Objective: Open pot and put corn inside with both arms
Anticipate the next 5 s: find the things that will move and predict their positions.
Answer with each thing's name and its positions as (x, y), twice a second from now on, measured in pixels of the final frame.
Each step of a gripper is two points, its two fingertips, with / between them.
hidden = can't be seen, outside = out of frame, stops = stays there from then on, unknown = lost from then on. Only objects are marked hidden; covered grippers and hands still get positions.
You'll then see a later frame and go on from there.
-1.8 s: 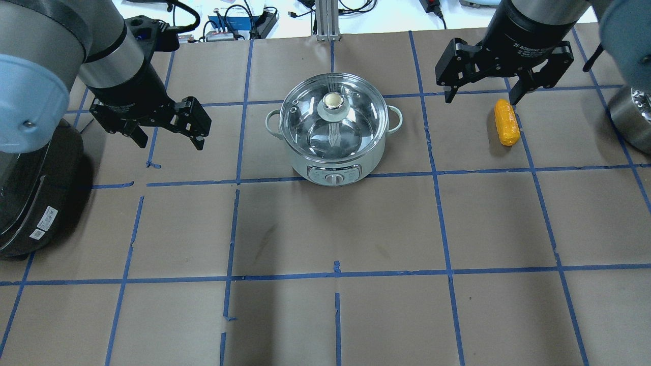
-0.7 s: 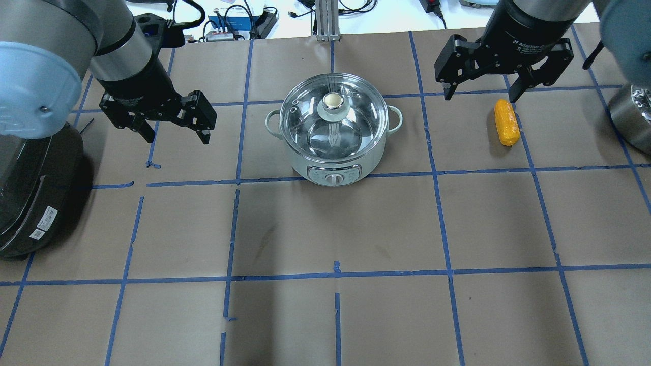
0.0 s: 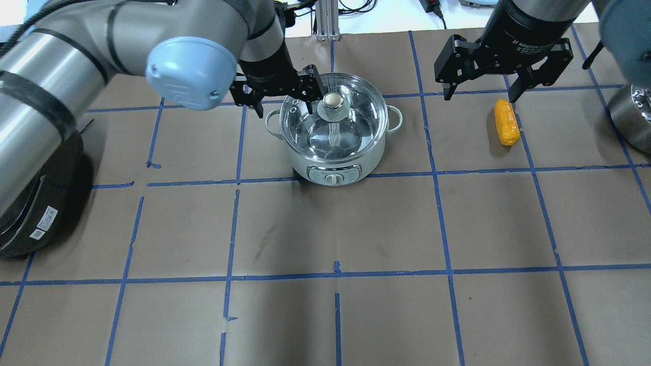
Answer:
glass pot lid: (334, 116) (334, 116) (334, 116) (334, 116) (334, 116) (334, 116) (325, 113) (272, 105) (198, 102) (195, 115) (197, 118)
yellow corn cob: (507, 122) (507, 122) (507, 122) (507, 122) (507, 122) (507, 122) (507, 122) (507, 122) (505, 122) (503, 121) (466, 97)
robot's left gripper: (264, 115)/(308, 111) (307, 111)/(348, 105) (315, 112)/(354, 105) (315, 106)/(354, 100) (316, 105)/(354, 99) (319, 105)/(351, 99) (321, 98)/(343, 94) (261, 81)/(287, 80) (180, 83)/(204, 81) (183, 101)/(203, 99) (189, 105)/(208, 104)
robot's right gripper: (448, 95)/(507, 98) (448, 96)/(507, 99) (448, 97)/(508, 99) (457, 99)/(515, 101) (492, 99)/(548, 103) (485, 98)/(529, 98) (484, 101)/(523, 100) (495, 111)/(531, 112) (487, 120)/(519, 121) (493, 122)/(509, 123) (473, 90)/(489, 89)

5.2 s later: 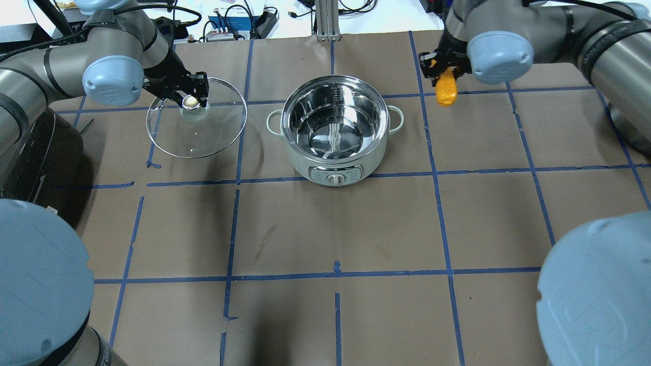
yellow corn cob: (447, 85) (368, 98) (345, 115) (341, 128) (338, 132) stops
robot's left gripper: (186, 106)/(205, 105) (181, 108)/(198, 107) (183, 110)/(201, 109) (167, 103)/(200, 102) (140, 93)/(181, 92) (129, 101)/(179, 104) (134, 109)/(185, 114) stops
robot's right gripper: (433, 83)/(449, 81) (352, 93)/(368, 91) (334, 111)/(349, 108) (334, 127)/(349, 124) (330, 132)/(345, 129) (328, 135)/(343, 133) (320, 132)/(350, 127) (324, 107)/(366, 101) (392, 101)/(448, 98) (431, 110)/(489, 111) (423, 112)/(480, 115)

